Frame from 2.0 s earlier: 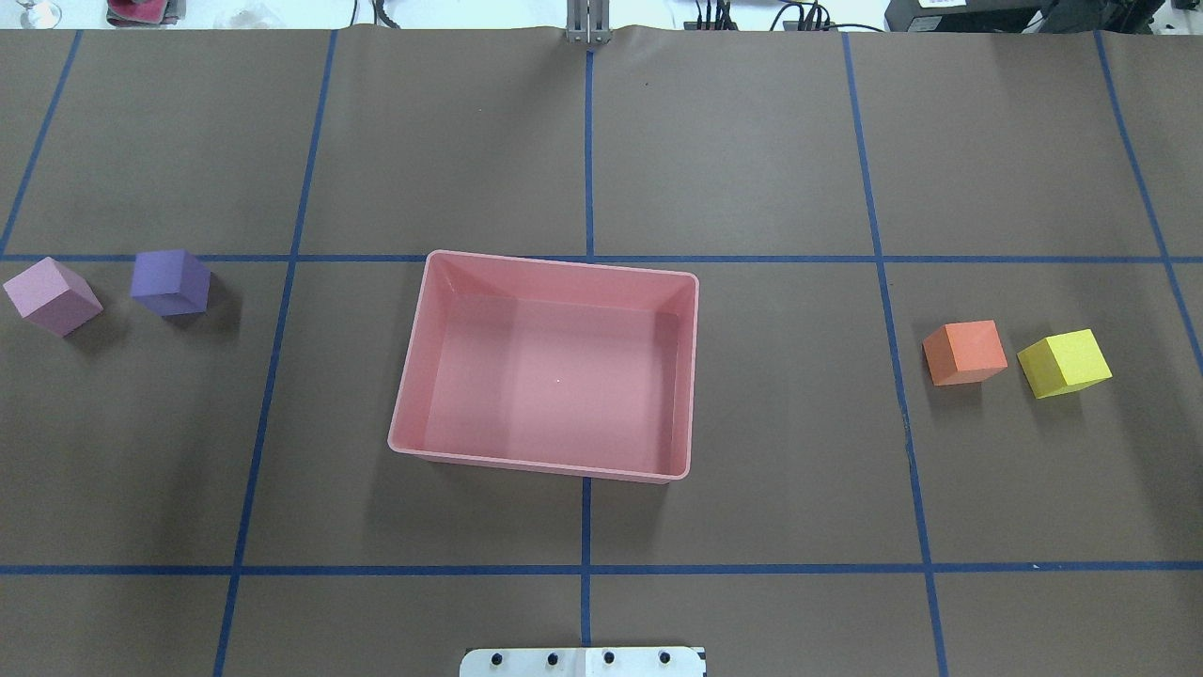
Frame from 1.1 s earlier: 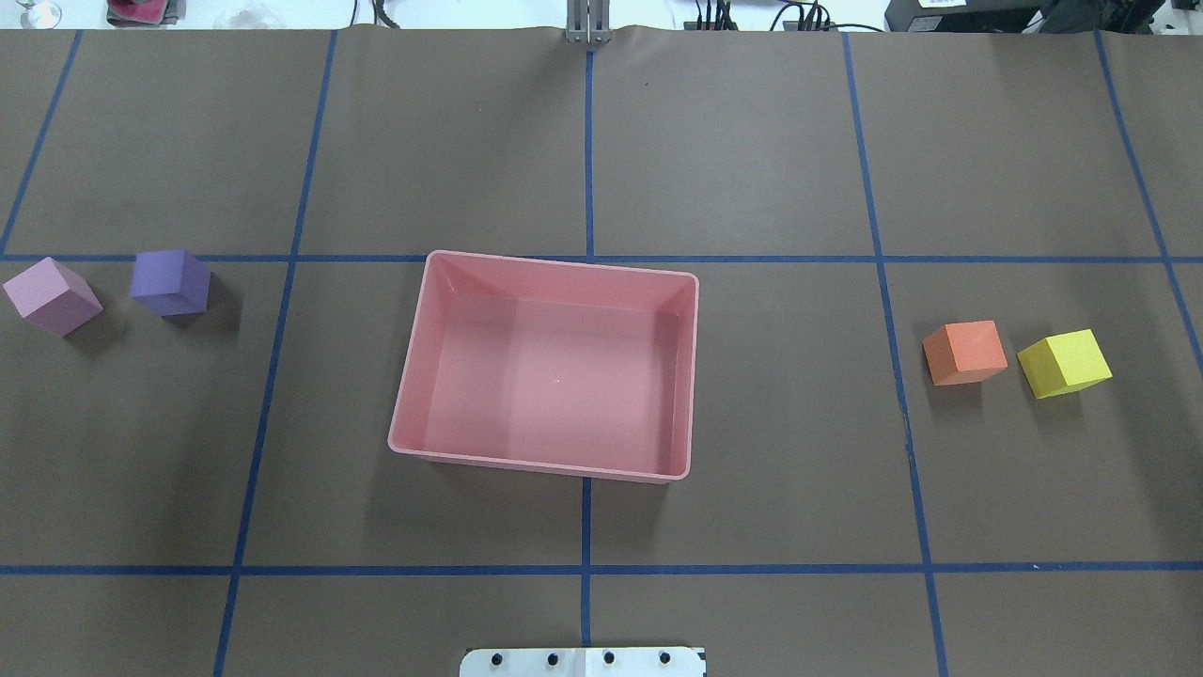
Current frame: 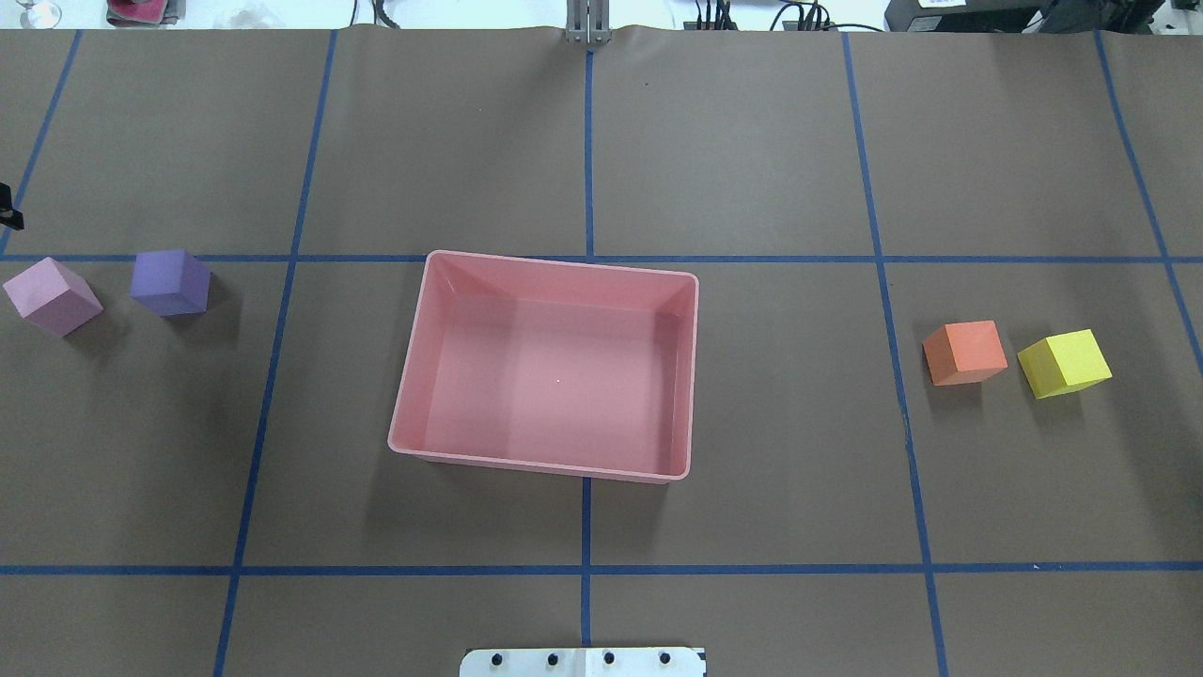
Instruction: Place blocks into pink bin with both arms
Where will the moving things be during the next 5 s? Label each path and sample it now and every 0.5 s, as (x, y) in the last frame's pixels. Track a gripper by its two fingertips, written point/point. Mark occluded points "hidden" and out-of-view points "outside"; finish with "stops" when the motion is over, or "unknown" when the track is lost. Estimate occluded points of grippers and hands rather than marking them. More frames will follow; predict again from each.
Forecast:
light pink cube: (53, 297) (53, 297) (53, 297) (53, 297) (53, 297) (46, 297) (56, 280) (161, 211) (303, 208) (365, 224) (379, 238)
robot's left gripper: outside/(18, 222) outside/(48, 242) outside/(56, 250) (5, 294)/(76, 267) (22, 316)/(91, 291) (32, 318)/(78, 302) (36, 280)/(82, 263) (134, 211)/(183, 191) (292, 226)/(337, 200) (351, 242)/(396, 216) (364, 257)/(409, 230)
robot's right gripper: outside outside outside outside outside outside outside outside (1173, 290)/outside (1077, 346)/(1144, 339) (1063, 365)/(1130, 354)

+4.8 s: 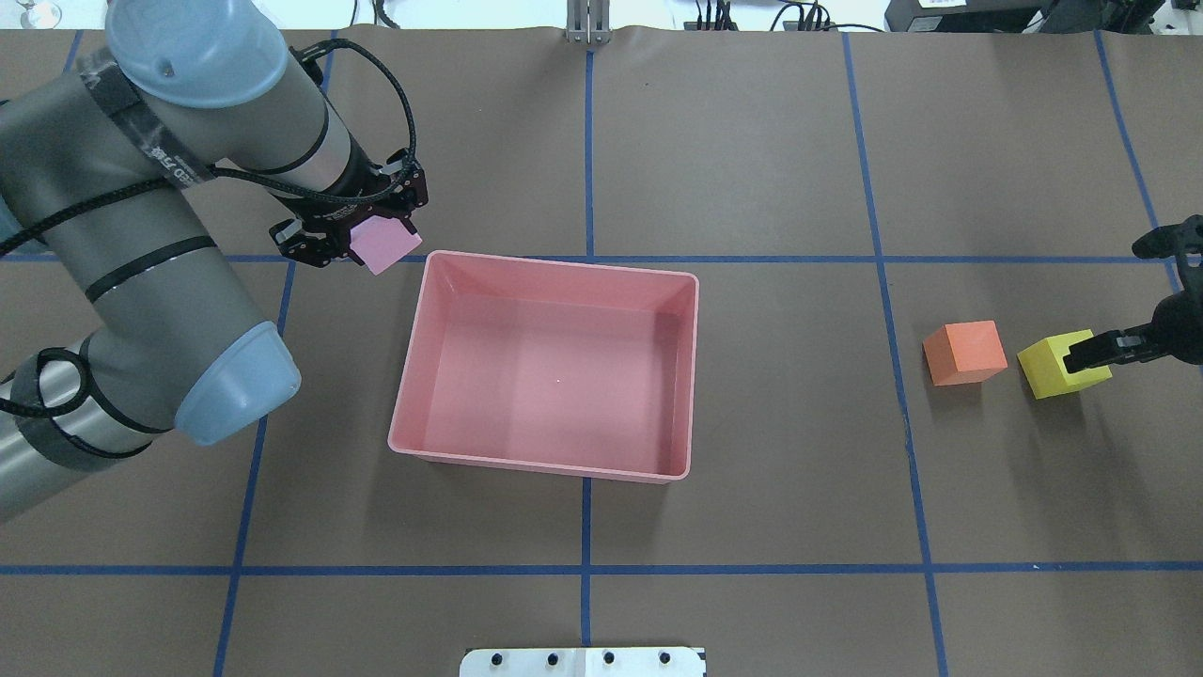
light pink cube: (380, 237) (379, 241) (378, 244) (389, 250) (443, 284) (537, 357) (575, 366) (613, 375) (641, 382) stops
yellow cube: (1064, 363) (1064, 363) (1064, 363) (1065, 359) (1078, 338) (1103, 296) (1060, 268) (1017, 241) (955, 221) (843, 244) (777, 281)
robot's left gripper: (363, 255)/(408, 228) (361, 260)/(406, 233) (360, 261)/(405, 235) (364, 264)/(409, 237) (423, 299)/(468, 272) (517, 382)/(565, 353) (505, 367)/(582, 325) (338, 276)/(431, 265) (169, 214)/(257, 221) (140, 222)/(220, 227) (108, 239)/(185, 244)
robot's right gripper: (1066, 362)/(1133, 351) (1047, 362)/(1112, 350) (1033, 363)/(1097, 351) (1039, 367)/(1082, 358) (1047, 343)/(1088, 336) (1090, 294)/(1128, 294) (1093, 255)/(1128, 259) (1026, 223)/(1067, 228) (915, 219)/(961, 225) (807, 236)/(861, 241) (734, 281)/(788, 284)

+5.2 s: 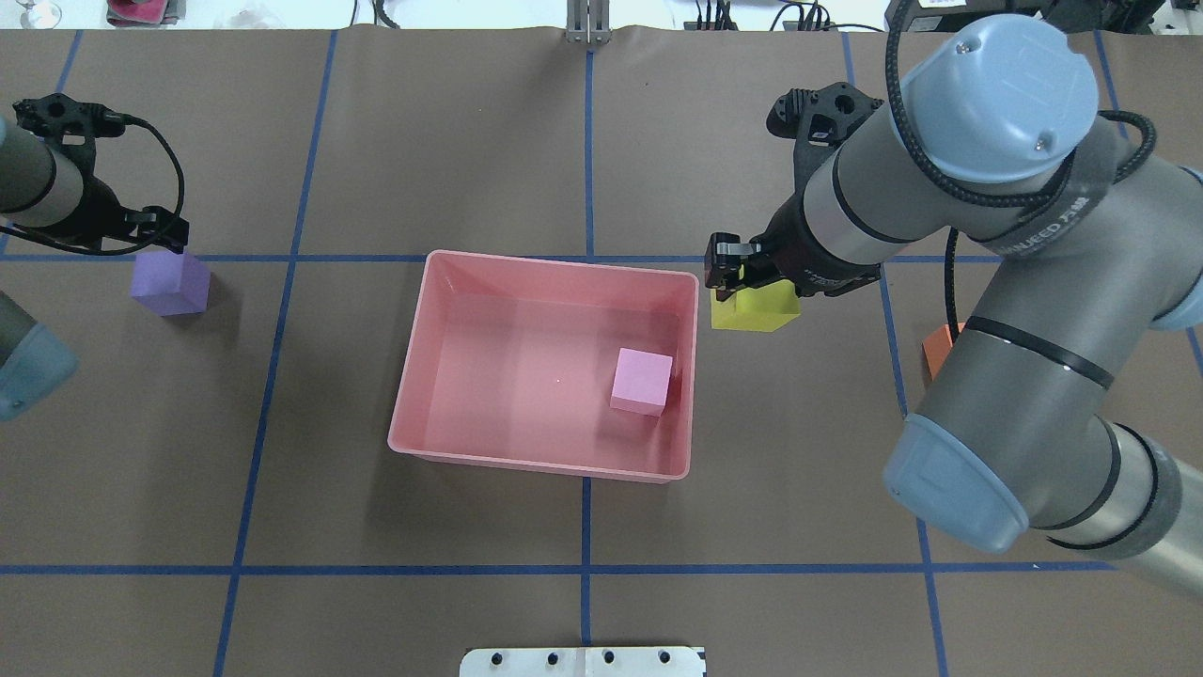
purple cube: (171, 282) (171, 282) (171, 282) (169, 282) (166, 282) (130, 260) (115, 237) (167, 212) (304, 274) (442, 337) (513, 378)
yellow cube: (756, 295) (740, 311) (733, 319) (720, 324) (698, 331) (643, 348) (561, 360) (493, 350) (493, 349) (493, 348) hidden
robot's left gripper: (102, 241)/(179, 245) (110, 246)/(184, 245) (128, 263)/(200, 261) (138, 281)/(208, 280) (158, 283)/(205, 282) (111, 254)/(165, 250) (100, 235)/(156, 229) (165, 211)/(221, 198) (357, 282)/(409, 256) (471, 366)/(523, 343) (491, 386)/(543, 364)
robot's right gripper: (721, 290)/(776, 293) (704, 307)/(758, 309) (699, 314)/(753, 316) (684, 316)/(738, 318) (666, 325)/(720, 326) (599, 349)/(654, 350) (507, 353)/(560, 358) (496, 321)/(579, 335) (668, 254)/(755, 259) (829, 244)/(912, 231) (895, 258)/(975, 245)

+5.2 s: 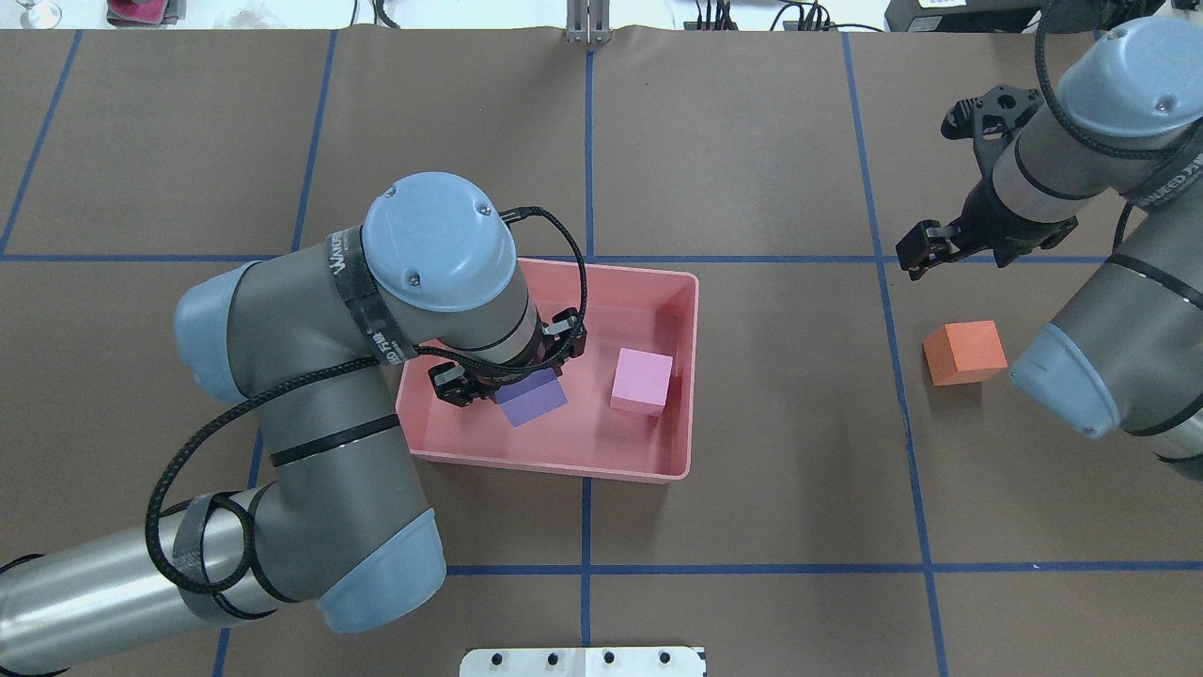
purple cube: (528, 391) (522, 433) (538, 434) stops
orange cube: (964, 352) (964, 352) (964, 352) (964, 352) (964, 352) (964, 350) (950, 327) (892, 261) (797, 246) (688, 295) (603, 347)
robot's left gripper: (500, 391)/(552, 369) (495, 395)/(572, 364) (495, 395)/(572, 364) (494, 395)/(571, 364) (494, 396)/(571, 365) (494, 395)/(571, 365) (482, 365)/(562, 335) (328, 285)/(417, 279) (123, 220)/(214, 238) (20, 215)/(105, 238) (5, 218)/(91, 239)
robot's right gripper: (912, 271)/(991, 258) (935, 293)/(1011, 278) (947, 312)/(1020, 292) (935, 338)/(1005, 316) (936, 348)/(1005, 327) (932, 363)/(996, 341) (931, 336)/(979, 320) (903, 266)/(955, 257) (751, 242)/(807, 244) (642, 313)/(698, 313) (592, 345)/(666, 346)

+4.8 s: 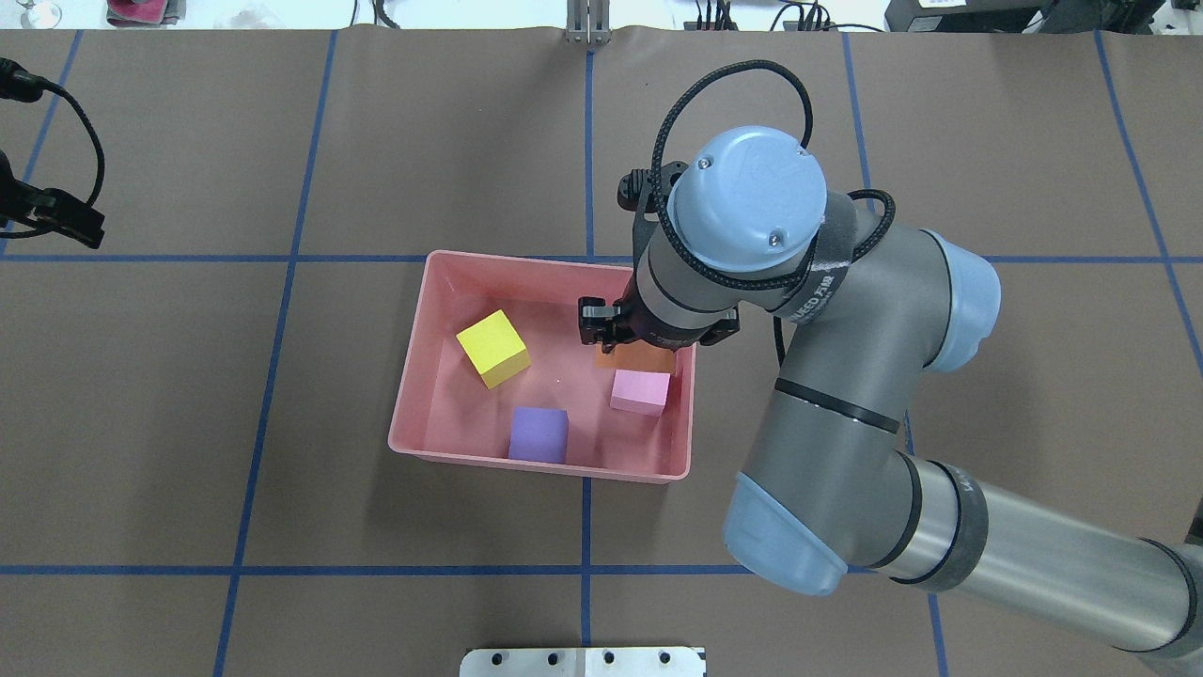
orange cube: (637, 338) (546, 361) (528, 372) stops
robot's left gripper: (9, 217)/(94, 238) outside/(78, 248) outside/(70, 249) outside/(9, 231) outside outside outside outside outside outside outside
robot's right gripper: (607, 342)/(665, 342) (591, 337)/(676, 338) (761, 279)/(858, 268) (1044, 235)/(1140, 202) outside outside outside outside outside outside outside

